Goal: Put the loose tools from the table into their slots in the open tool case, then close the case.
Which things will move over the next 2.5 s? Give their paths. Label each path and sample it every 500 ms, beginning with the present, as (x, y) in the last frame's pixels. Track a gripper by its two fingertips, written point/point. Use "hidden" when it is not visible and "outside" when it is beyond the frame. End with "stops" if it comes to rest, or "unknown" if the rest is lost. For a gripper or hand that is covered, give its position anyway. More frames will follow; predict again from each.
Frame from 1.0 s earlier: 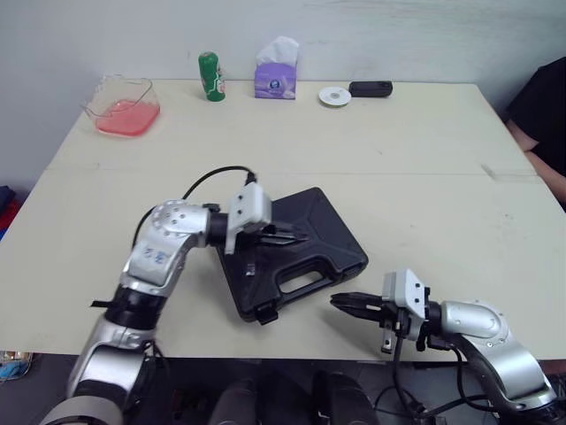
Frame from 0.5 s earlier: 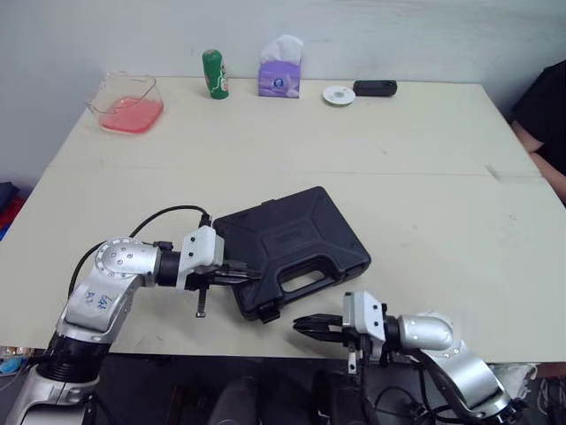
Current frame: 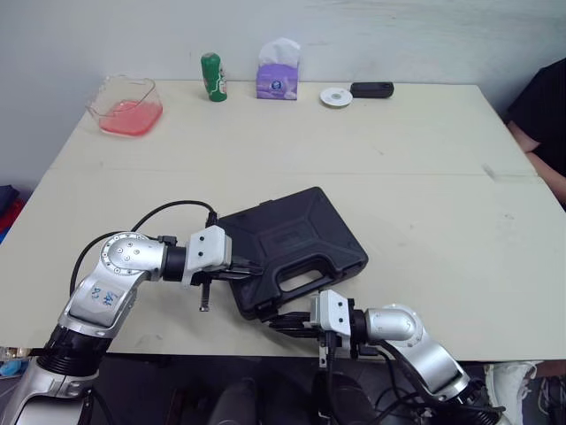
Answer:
black plastic tool case: (287, 250) (283, 249) (279, 248) stops
left gripper: (262, 273)/(264, 269) (259, 273)/(260, 269) (255, 273)/(257, 270) (239, 274)/(237, 268) (169, 278)/(151, 258) (127, 281)/(99, 252)
right gripper: (268, 326)/(269, 321) (276, 316)/(277, 311) (285, 307)/(286, 302) (311, 291)/(314, 282) (406, 252)/(423, 221) (463, 228)/(488, 184)

